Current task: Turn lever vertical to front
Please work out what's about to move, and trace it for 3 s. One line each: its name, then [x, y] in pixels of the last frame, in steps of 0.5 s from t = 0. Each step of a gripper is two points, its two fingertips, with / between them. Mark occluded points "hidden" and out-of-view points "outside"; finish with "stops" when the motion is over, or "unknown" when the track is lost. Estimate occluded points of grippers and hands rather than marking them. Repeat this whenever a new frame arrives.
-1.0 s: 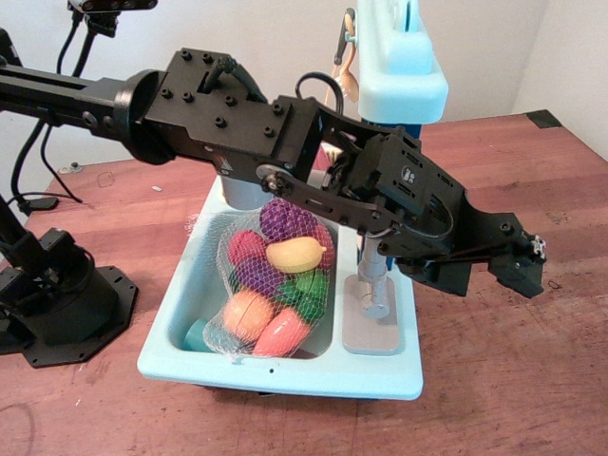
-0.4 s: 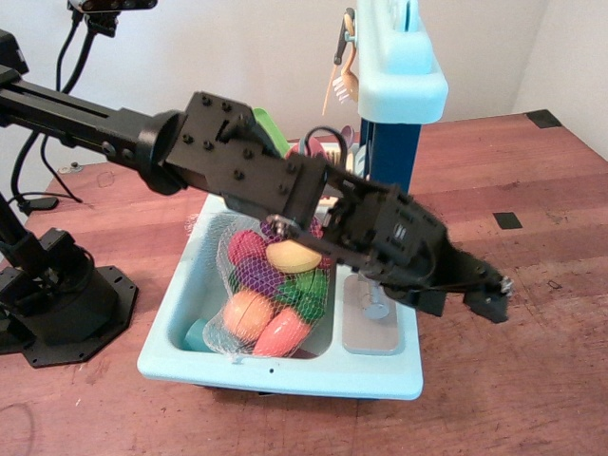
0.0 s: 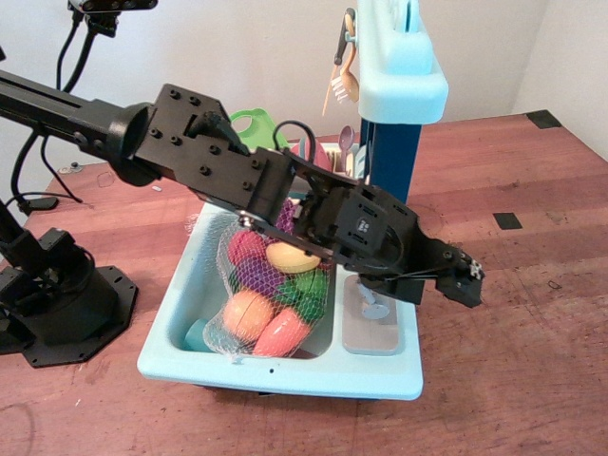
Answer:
gray faucet lever: [371, 297] [371, 297] [371, 297] [366, 299] [359, 306] stops
black robot gripper: [472, 305]/[415, 302] [452, 307]/[399, 305] [419, 312]/[371, 309] [386, 315]/[344, 312] [363, 325]/[324, 322] [304, 307]/[267, 306] [275, 316]/[239, 313]

